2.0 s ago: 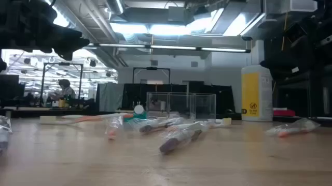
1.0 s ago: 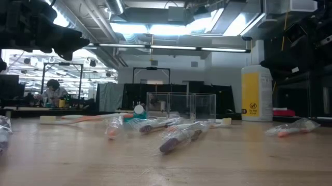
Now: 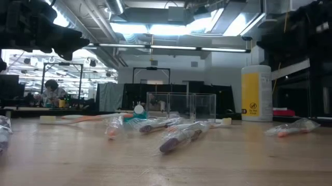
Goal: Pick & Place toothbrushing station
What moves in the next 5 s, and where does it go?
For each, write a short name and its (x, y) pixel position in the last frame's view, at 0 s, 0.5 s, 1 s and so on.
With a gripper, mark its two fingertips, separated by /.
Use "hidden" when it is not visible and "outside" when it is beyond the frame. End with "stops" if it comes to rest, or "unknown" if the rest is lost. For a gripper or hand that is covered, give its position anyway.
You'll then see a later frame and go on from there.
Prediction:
wrapped orange toothbrush: (293, 129) (293, 129) (293, 129) (293, 129) (293, 129) (293, 129) (293, 129) (293, 129) (295, 129) (301, 130) (303, 130)
robot's left gripper: (89, 43)/(82, 36) (89, 43)/(82, 36) (86, 6)/outside outside outside (95, 9)/(97, 3) (95, 44)/(99, 41) (101, 40)/(105, 37) (107, 34)/(110, 30) stops
robot's right gripper: (260, 36)/(255, 40) (250, 38)/(250, 45) (262, 5)/(258, 13) outside outside (255, 0)/(255, 8) (300, 62)/(308, 65) (310, 111)/(325, 116) (298, 123)/(316, 127) (263, 116)/(278, 122) (257, 122)/(271, 128)

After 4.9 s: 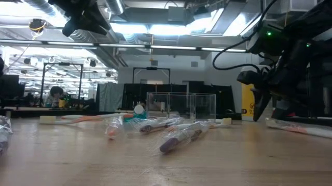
wrapped orange toothbrush: (303, 130) (304, 130) (296, 128) (295, 128) (294, 128) (290, 129) stops
robot's left gripper: (107, 34)/(110, 30) (107, 34)/(110, 30) (107, 34)/(110, 30) (104, 43)/(107, 39) (100, 71)/(105, 69) (118, 86)/(128, 82) (124, 104)/(143, 91) (127, 106)/(145, 93) (128, 108)/(146, 97) (128, 110)/(147, 99) (135, 111)/(149, 102)
robot's right gripper: (257, 123)/(271, 129) (263, 125)/(267, 127) (249, 118)/(251, 120) (241, 113)/(256, 123) (240, 112)/(258, 123) (241, 98)/(254, 112) (254, 75)/(264, 96) (251, 62)/(259, 83) (251, 62)/(259, 83) (250, 62)/(258, 84) (247, 59)/(255, 81)

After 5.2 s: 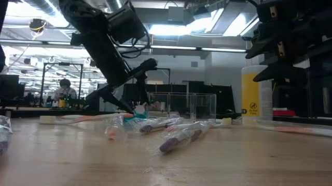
teal mouthwash bottle with white cap: (139, 113) (140, 114) (140, 114) (140, 114) (140, 114) (140, 114) (140, 114) (139, 115) (135, 117) (132, 118) (131, 118)
teal toothpaste tube: (132, 119) (132, 119) (132, 119) (132, 119) (132, 119) (132, 119) (132, 119) (133, 119) (136, 119) (138, 119) (139, 118)
robot's left gripper: (134, 113)/(148, 105) (137, 111)/(147, 105) (140, 108)/(147, 104) (135, 110)/(146, 104) (128, 109)/(138, 103) (115, 107)/(126, 103) (113, 109)/(127, 105) (112, 114)/(126, 108) (120, 116)/(132, 109) (124, 112)/(136, 107) (120, 118)/(132, 113)
robot's right gripper: (247, 58)/(254, 80) (248, 57)/(255, 79) (248, 56)/(255, 78) (250, 51)/(257, 75) (255, 48)/(262, 74) (254, 49)/(261, 73) (251, 48)/(258, 72) (249, 48)/(256, 72) (252, 47)/(259, 72) (252, 46)/(259, 71) (254, 44)/(261, 69)

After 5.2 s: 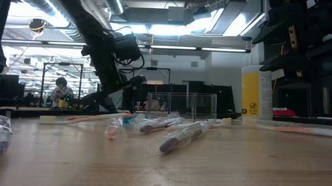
teal mouthwash bottle with white cap: (131, 118) (130, 118) (130, 118) (130, 118) (127, 118) (141, 82) (161, 57) (175, 67) (180, 79) (181, 84) (180, 94)
robot's left gripper: (119, 119)/(131, 114) (116, 119)/(129, 115) (119, 118)/(130, 114) (119, 123)/(129, 119) (119, 119)/(125, 117) (136, 77)/(141, 74) (156, 48)/(161, 45) (174, 60)/(178, 58) (179, 66)/(183, 65) (180, 72)/(185, 71) (180, 79)/(185, 78)
robot's right gripper: (254, 44)/(261, 69) (254, 44)/(261, 69) (252, 45)/(260, 70) (253, 44)/(261, 69) (256, 42)/(263, 68) (254, 41)/(261, 67) (250, 25)/(254, 53) (249, 18)/(253, 47) stops

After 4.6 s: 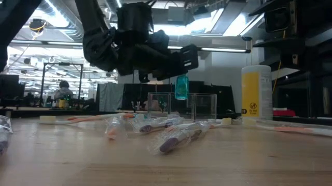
teal mouthwash bottle with white cap: (182, 85) (180, 96) (178, 100) (179, 97) (179, 96) (180, 97) (181, 100) (180, 103) stops
robot's left gripper: (181, 72)/(185, 70) (179, 81)/(184, 80) (177, 83)/(182, 83) (177, 81)/(183, 80) (178, 81)/(184, 80) (178, 80)/(185, 80) (179, 85)/(185, 85) (177, 87)/(184, 86) (176, 79)/(183, 78) (145, 38)/(152, 39) outside
robot's right gripper: (250, 16)/(254, 46) (250, 17)/(255, 46) (253, 20)/(258, 50) (253, 20)/(258, 50) (253, 20)/(258, 49) (253, 20)/(258, 49) (256, 18)/(260, 48) (256, 18)/(260, 48) (256, 18)/(260, 48) (252, 7)/(254, 38) outside/(242, 9)

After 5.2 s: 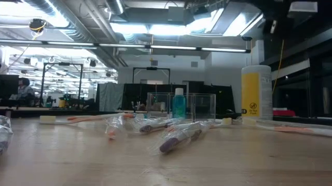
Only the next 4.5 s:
teal toothpaste tube: (140, 118) (140, 118) (140, 118) (140, 118) (140, 118) (140, 118) (141, 119) (156, 121) (175, 122) (187, 122)
wrapped purple toothbrush: (160, 125) (160, 125) (160, 125) (160, 125) (160, 125) (160, 125) (160, 125) (167, 125) (174, 125) (182, 125)
robot's left gripper: outside outside outside (126, 68)/(129, 66) (137, 104)/(138, 104) (137, 119)/(137, 119) (124, 118)/(125, 118) (139, 112)/(139, 112) (154, 125)/(154, 124) (168, 116)/(168, 116)
robot's right gripper: outside outside outside outside outside outside outside outside outside (250, 4)/(252, 34)

